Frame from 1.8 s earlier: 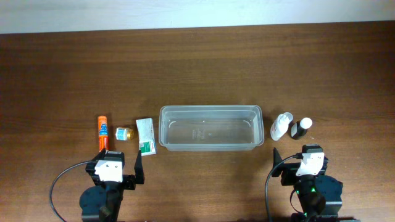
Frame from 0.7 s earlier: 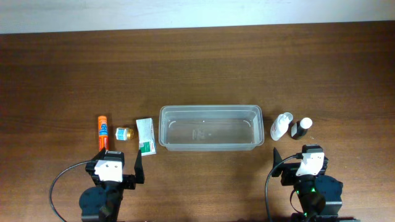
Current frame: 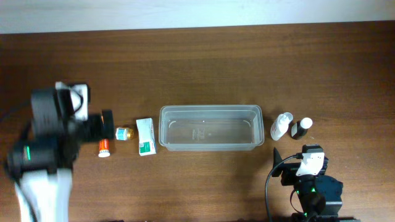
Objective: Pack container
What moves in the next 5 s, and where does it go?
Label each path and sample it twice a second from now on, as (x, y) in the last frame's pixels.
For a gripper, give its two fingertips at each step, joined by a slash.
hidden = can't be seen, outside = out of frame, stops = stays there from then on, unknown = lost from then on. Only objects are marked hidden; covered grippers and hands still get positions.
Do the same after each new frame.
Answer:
orange tube with white cap: (103, 136) (103, 136) (103, 136) (102, 136) (97, 132) (117, 110) (181, 93) (226, 118) (230, 121) (234, 118) (235, 117)
robot's left gripper: (70, 122)/(108, 119) (80, 123)/(112, 120) (80, 134)/(107, 128) (90, 134)/(106, 132) (97, 137)/(105, 136) (97, 107)/(103, 106) (198, 86)/(202, 92) (232, 113)/(232, 120) (234, 118)/(234, 124) (232, 110)/(234, 135) (225, 105)/(229, 134)

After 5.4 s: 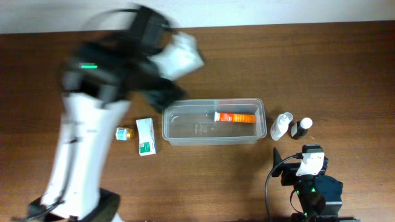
small jar with blue label and gold lid: (125, 134) (125, 134) (125, 134) (125, 134) (123, 129) (120, 117) (118, 107) hidden (205, 122) (205, 119) (204, 119)
robot's left gripper: (150, 64)/(174, 95) (83, 103)/(112, 101) (107, 128)/(132, 129) (109, 129)/(130, 131) (114, 130)/(134, 133) (121, 135)/(129, 136) (124, 91)/(138, 93) (192, 104)/(207, 107) (200, 117)/(214, 118) stops

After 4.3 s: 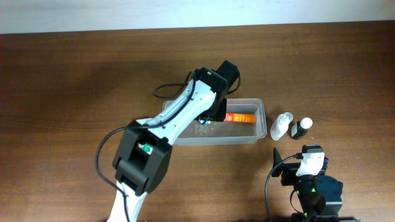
white and green box: (146, 137) (146, 137) (146, 137) (146, 137) (146, 137) (146, 137) (143, 137) (158, 132) (173, 127) (189, 122) (190, 130)
robot's left gripper: (201, 116)/(215, 117) (200, 116)/(213, 117) (195, 116)/(214, 118) (175, 95)/(208, 96) (108, 108)/(141, 101) (132, 141)/(153, 136) (139, 143)/(149, 141) (139, 99)/(150, 101) (182, 110)/(186, 120) (182, 113)/(186, 126) (181, 114)/(185, 129)

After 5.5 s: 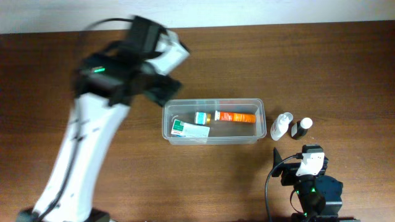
white bottle with clear cap: (281, 126) (281, 126) (281, 126) (281, 126) (281, 126) (281, 127) (284, 128) (284, 127) (270, 118) (256, 124) (251, 126)
robot's left gripper: (131, 63)/(162, 86) (36, 97)/(80, 91) stops
robot's right gripper: (275, 149)/(306, 147) (264, 149)/(291, 144) (284, 129)/(319, 126) (275, 109)/(302, 115) (275, 116)/(292, 120) (277, 116)/(289, 119) (282, 120)/(286, 121) (291, 111)/(295, 112) (274, 111)/(278, 111) (255, 122)/(259, 123) (248, 126)/(262, 127)

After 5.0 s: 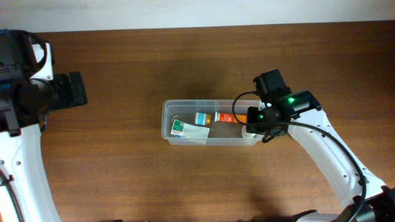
dark bottle with white cap: hidden (301, 129) (301, 129) (301, 129) (300, 129) (301, 130) (302, 129) (297, 125) (253, 108) (235, 116) (234, 121)
robot's right gripper: (248, 126)/(262, 127) (277, 100)/(299, 104) (299, 122)/(314, 128) (296, 120)/(310, 124) (296, 120)/(307, 123) (298, 123)/(307, 126) (305, 131)/(306, 132) (296, 118)/(299, 118) (253, 108)/(256, 108) (232, 112)/(235, 112) (233, 122)/(235, 122)

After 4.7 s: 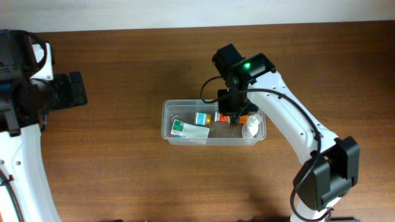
dark bottle with white cap: (234, 117) (233, 123) (233, 129) stops
robot's left gripper: (36, 98)/(79, 90) (36, 98)/(79, 91) (36, 98)/(79, 91) (36, 98)/(79, 90) (36, 98)/(79, 90) (36, 98)/(79, 90) (36, 98)/(79, 90) (36, 98)/(79, 91) (36, 98)/(79, 91) (36, 98)/(79, 91) (31, 150)/(80, 139)
robot's right gripper: (231, 113)/(234, 113) (231, 120)/(234, 120) (225, 122)/(239, 122) (224, 92)/(255, 88) (257, 93)/(298, 88) (325, 117)/(375, 117) (285, 149)/(318, 150) (277, 159)/(307, 159) stops

